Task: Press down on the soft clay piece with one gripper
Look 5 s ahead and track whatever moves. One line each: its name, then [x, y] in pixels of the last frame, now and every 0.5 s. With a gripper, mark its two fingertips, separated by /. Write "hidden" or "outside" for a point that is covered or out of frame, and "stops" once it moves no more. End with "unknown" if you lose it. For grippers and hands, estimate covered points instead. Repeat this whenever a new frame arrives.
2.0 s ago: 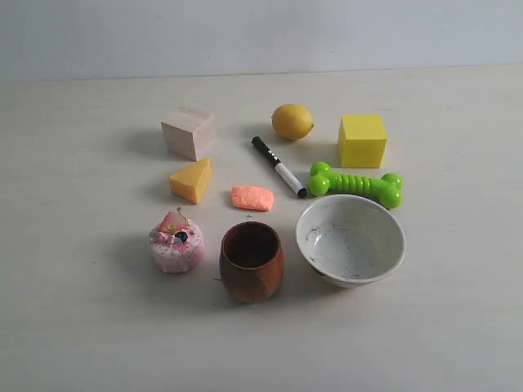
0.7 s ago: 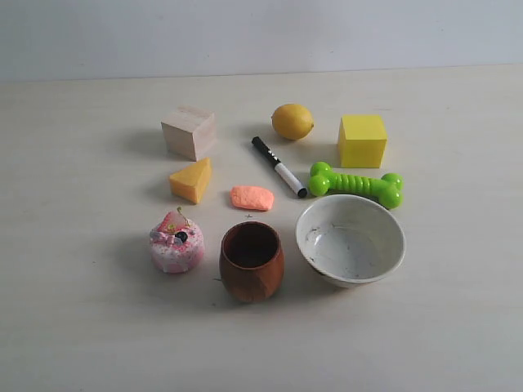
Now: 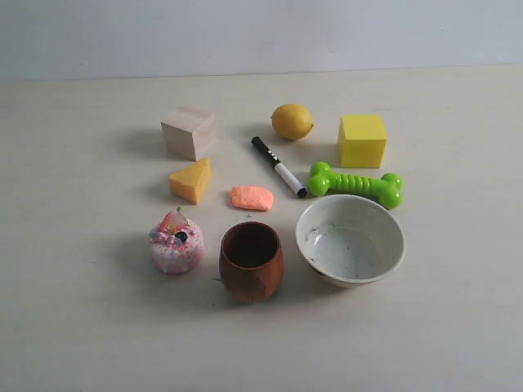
robot's left gripper: outside outside [123, 23]/[123, 23] [219, 55]/[219, 56] [233, 110]/[233, 111] [247, 141]/[247, 142] [261, 152]/[262, 152] [252, 167]/[253, 168] [245, 187]/[246, 188] [245, 190]/[246, 190] [244, 199]/[245, 199]

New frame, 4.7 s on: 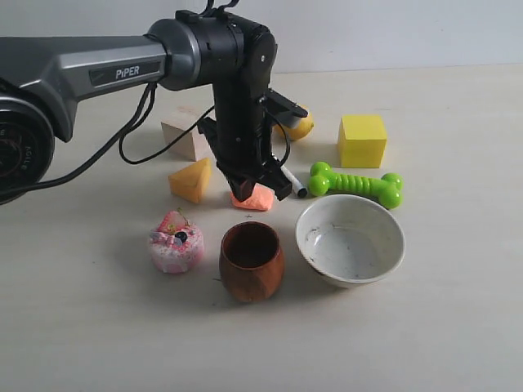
robot's left gripper: [244, 195]/[245, 196] [244, 199]/[245, 199] [245, 201]/[246, 202] [243, 209]/[244, 210] [243, 213]/[243, 214] [244, 216]/[244, 216] [244, 217]/[244, 217] [244, 217]/[244, 218] [244, 217]/[244, 218] [247, 209]/[247, 209] [257, 190]/[257, 190]

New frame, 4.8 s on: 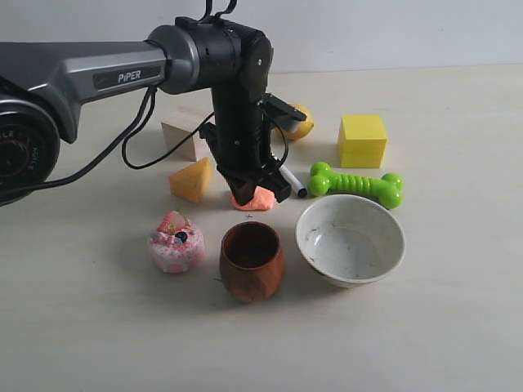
salmon-pink soft clay piece: [253, 198] [249, 194] [245, 189] [242, 186] stops
robot's left gripper: [248, 201]/[249, 202] [248, 176]/[249, 176] [237, 188]/[238, 189] [235, 181]/[245, 189] [243, 180]/[243, 180] [265, 88]/[266, 88] [210, 79]/[211, 80] [71, 22]/[72, 22] outside outside outside

